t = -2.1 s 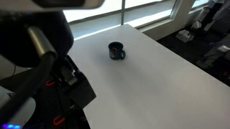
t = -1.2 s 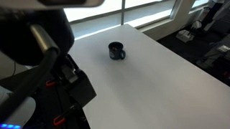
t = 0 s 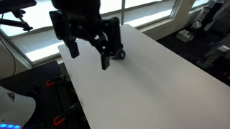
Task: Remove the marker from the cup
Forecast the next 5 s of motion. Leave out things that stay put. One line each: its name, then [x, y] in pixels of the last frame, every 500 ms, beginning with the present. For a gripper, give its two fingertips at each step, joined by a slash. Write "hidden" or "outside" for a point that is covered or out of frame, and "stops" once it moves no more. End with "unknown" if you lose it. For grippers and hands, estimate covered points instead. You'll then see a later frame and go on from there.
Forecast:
gripper: [105, 66]/[77, 56] [131, 66]/[97, 59] [131, 65]/[97, 58] [158, 31]/[123, 35] [158, 25]/[130, 29] [161, 25]/[133, 30] [152, 13]/[136, 20] [137, 16]/[126, 22] [137, 18]/[127, 24] [127, 25]/[121, 30] [123, 34]/[118, 38]

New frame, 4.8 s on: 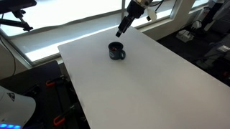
gripper: [123, 33]/[118, 37] [123, 34]/[118, 38] [120, 34]/[121, 39] [117, 34]/[119, 40] [116, 38]/[118, 44] [113, 47]/[115, 52] [113, 49]/[114, 53] [113, 51]/[113, 52] [113, 51]/[113, 51] [113, 49]/[113, 50] [114, 43]/[115, 43]

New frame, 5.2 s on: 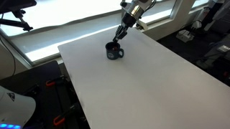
gripper: [114, 42]/[115, 43] [114, 41]/[115, 44] [114, 43]/[116, 48] [114, 45]/[115, 49] [114, 44]/[116, 49] [115, 46]/[117, 52] [115, 49]/[115, 52] [115, 47]/[116, 52] [114, 46]/[116, 51] [113, 47]/[114, 51] [112, 48]/[113, 52]

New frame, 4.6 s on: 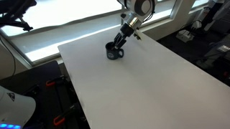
red and white marker: [113, 50] [112, 50] [112, 50] [112, 50] [112, 50] [112, 50] [113, 50] [114, 50] [115, 48] [118, 38] [123, 24]
gripper: [112, 47]/[113, 51] [112, 48]/[113, 52] [112, 46]/[114, 51] [111, 45]/[113, 50] [110, 46]/[111, 50] [109, 47]/[111, 51] [109, 48]/[109, 50] [108, 47]/[109, 48] [109, 47]/[109, 47] [113, 33]/[113, 33] [115, 15]/[115, 15]

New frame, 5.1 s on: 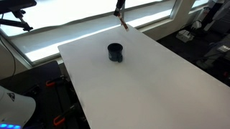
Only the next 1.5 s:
red and white marker: [123, 23] [125, 39] [118, 54] [112, 63]
gripper: [116, 15]/[116, 16] [119, 32]/[119, 33] [112, 49]/[112, 50] [106, 58]/[106, 59]

